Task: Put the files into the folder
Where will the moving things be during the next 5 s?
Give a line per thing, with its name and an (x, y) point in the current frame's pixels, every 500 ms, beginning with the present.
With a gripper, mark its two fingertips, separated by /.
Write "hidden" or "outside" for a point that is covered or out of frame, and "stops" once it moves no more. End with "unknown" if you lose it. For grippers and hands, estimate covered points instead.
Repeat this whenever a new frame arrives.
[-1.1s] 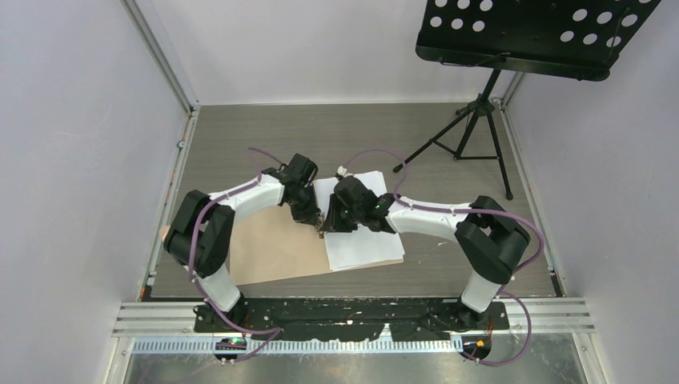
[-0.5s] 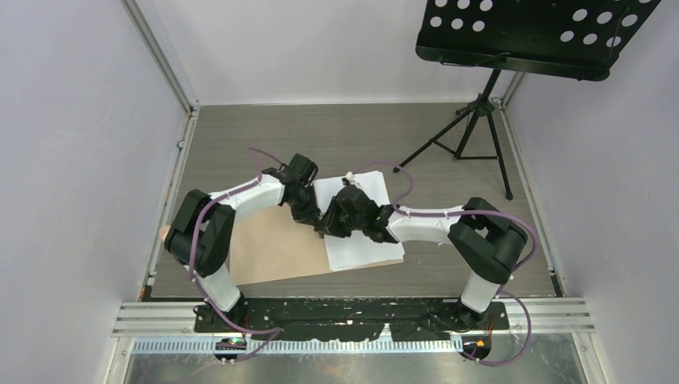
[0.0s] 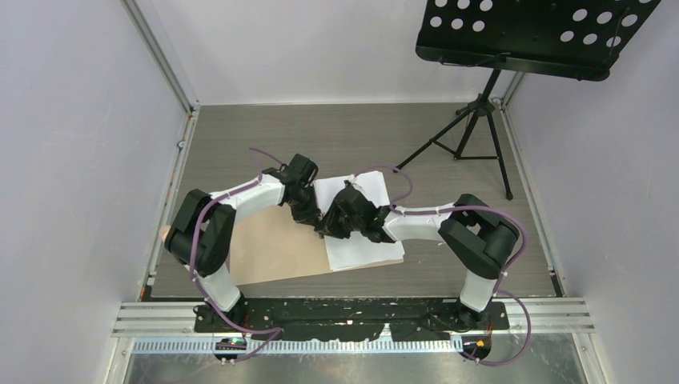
white paper sheets: (358, 221) (358, 218) (357, 215) (356, 212) stops
robot's left gripper: (318, 224)/(319, 224) (317, 224)/(319, 224) (313, 217)/(323, 215) (309, 204)/(320, 202) stops
robot's right gripper: (316, 228)/(320, 230) (317, 229)/(318, 229) (318, 228)/(319, 228) (319, 227)/(320, 227) (319, 227)/(320, 227) (321, 227)/(322, 227) (327, 228)/(328, 228) stops

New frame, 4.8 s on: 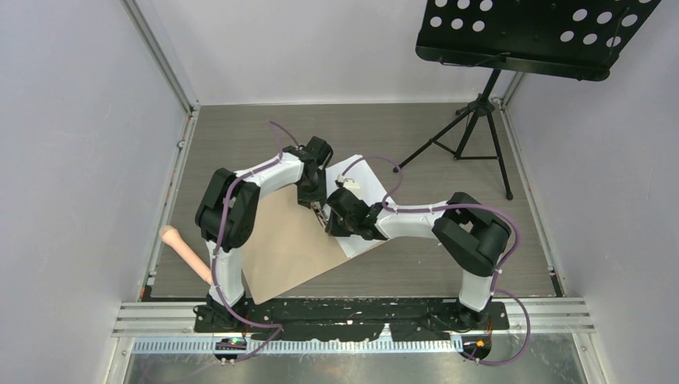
tan folder: (312, 226) (312, 226) (314, 226) (314, 226) (316, 223) (319, 215) (319, 208) (318, 207) (316, 212) (314, 216) (316, 221)
white paper sheets: (356, 207) (356, 208) (358, 206) (358, 206) (359, 202) (362, 196) (363, 193) (359, 194) (350, 208) (341, 221) (335, 228)
robot's left gripper: (312, 208)/(322, 207) (312, 208)/(323, 207) (309, 205)/(332, 203) (255, 208)/(282, 194) (240, 234)/(267, 217) (240, 236)/(266, 220) (240, 237)/(266, 221) (238, 242)/(264, 225) (248, 227)/(270, 209) (263, 193)/(284, 180) (290, 176)/(316, 165)
robot's right gripper: (329, 229)/(330, 229) (328, 229)/(329, 229) (328, 230)/(343, 228) (311, 218)/(332, 205) (321, 218)/(327, 213) (329, 204)/(332, 203) (324, 201)/(326, 200) (325, 192)/(327, 191) (329, 187)/(331, 187) (307, 205)/(310, 204) (299, 211)/(317, 213)

